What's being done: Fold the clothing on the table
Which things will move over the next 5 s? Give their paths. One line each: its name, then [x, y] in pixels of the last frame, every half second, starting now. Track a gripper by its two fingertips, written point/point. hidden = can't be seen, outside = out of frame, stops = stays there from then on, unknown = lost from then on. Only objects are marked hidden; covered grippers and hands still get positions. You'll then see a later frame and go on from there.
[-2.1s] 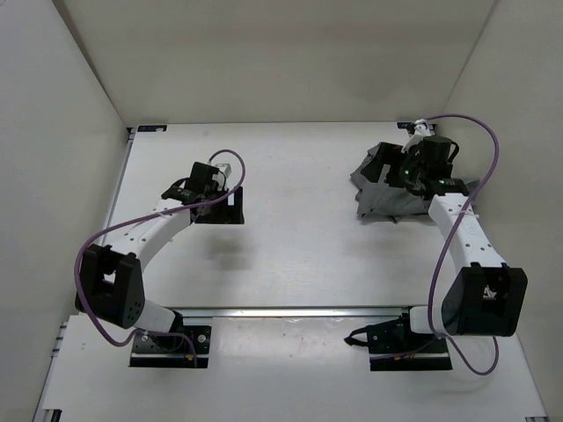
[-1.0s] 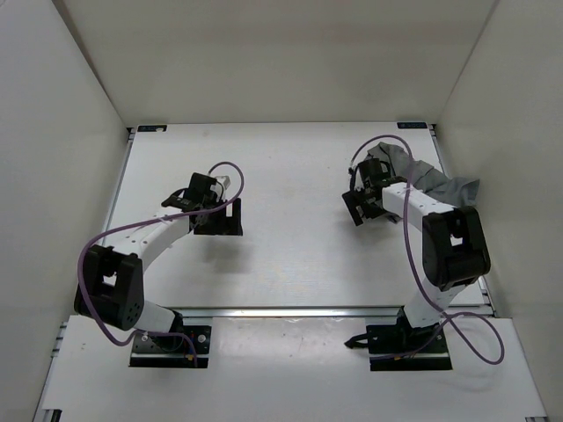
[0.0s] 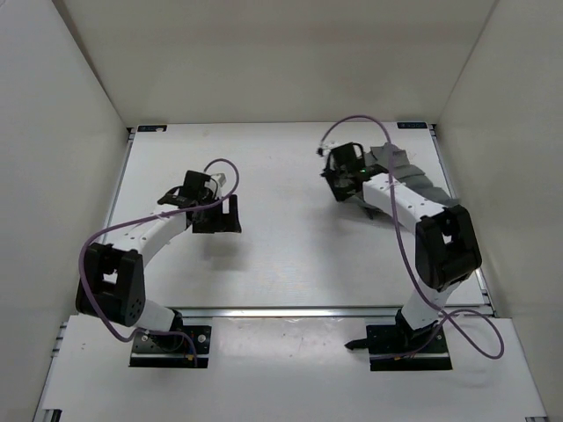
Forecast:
grey pleated skirt: [400, 183] [352, 182] [303, 180] [262, 179] [262, 179] [263, 180] [269, 198] [277, 242] [281, 265] stops
robot's left gripper: [214, 230]/[240, 229] [185, 186]/[214, 182] [197, 190]/[225, 186] [234, 165]/[260, 163] [238, 143]/[262, 140] [252, 139]/[258, 137] [265, 162]/[267, 162] [273, 230]/[278, 231] [256, 190]/[276, 191] [274, 196]/[289, 201] [281, 201]/[283, 202]
robot's right gripper: [333, 194]/[333, 194] [269, 122]/[269, 122] [324, 163]/[327, 163] [339, 154]/[361, 154] [348, 159]/[366, 160] [350, 164]/[368, 166] [348, 165]/[367, 167] [349, 195]/[370, 195] [365, 211]/[386, 214] [370, 231]/[390, 239] [369, 232]/[387, 239]

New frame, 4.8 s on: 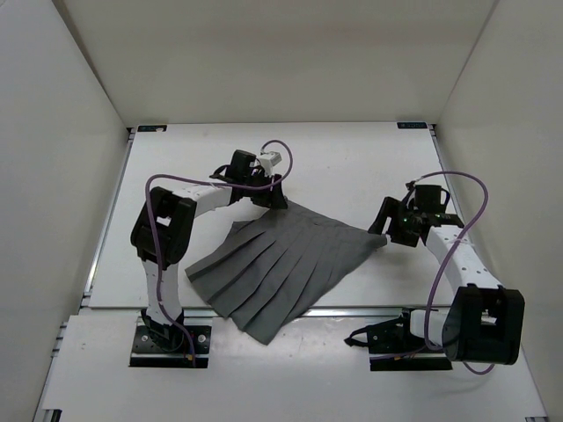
grey pleated skirt: [281, 265] [281, 261] [275, 256] [274, 256] [274, 256] [271, 254] [271, 254] [283, 235] [295, 224] [304, 225] [297, 242]
robot's left gripper: [277, 202]/[288, 205] [282, 198]/[282, 198] [273, 195]/[273, 195] [272, 195]/[273, 195] [272, 195]/[273, 195] [272, 194]/[272, 194] [272, 194]/[272, 194] [272, 191]/[273, 191] [270, 102]/[271, 103] [258, 190]/[259, 191] [248, 215]/[249, 215]
robot's right gripper: [370, 230]/[389, 238] [369, 233]/[387, 241] [364, 229]/[382, 237] [362, 218]/[373, 222] [364, 214]/[382, 224] [349, 223]/[365, 229] [357, 229]/[374, 236] [360, 230]/[360, 230] [372, 99]/[372, 99] [373, 187]/[373, 187] [351, 216]/[351, 216]

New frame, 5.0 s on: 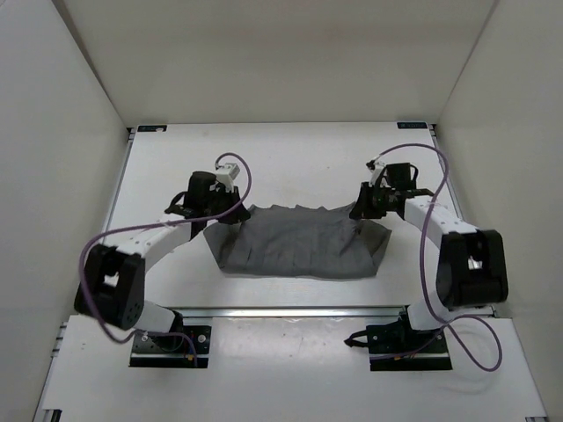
grey pleated skirt: [297, 242] [295, 238] [295, 238] [295, 238] [297, 235] [307, 218] [305, 223] [298, 226] [291, 227] [284, 229] [284, 229]
robot's left gripper: [248, 214]/[249, 214] [231, 212]/[253, 211] [233, 190]/[259, 194] [229, 230]/[253, 233] [229, 246]/[251, 249] [259, 235]/[279, 238] [283, 229]/[300, 230] [263, 237]/[279, 233] [240, 245]/[258, 240] [229, 234]/[246, 229] [268, 230]/[268, 230]
robot's right gripper: [352, 215]/[352, 215] [335, 205]/[355, 205] [364, 199]/[391, 203] [351, 246]/[375, 251] [364, 244]/[364, 244] [362, 192]/[362, 192] [299, 203]/[299, 203] [292, 216]/[292, 216] [275, 228]/[278, 228] [301, 191]/[311, 190] [313, 226]/[313, 226]

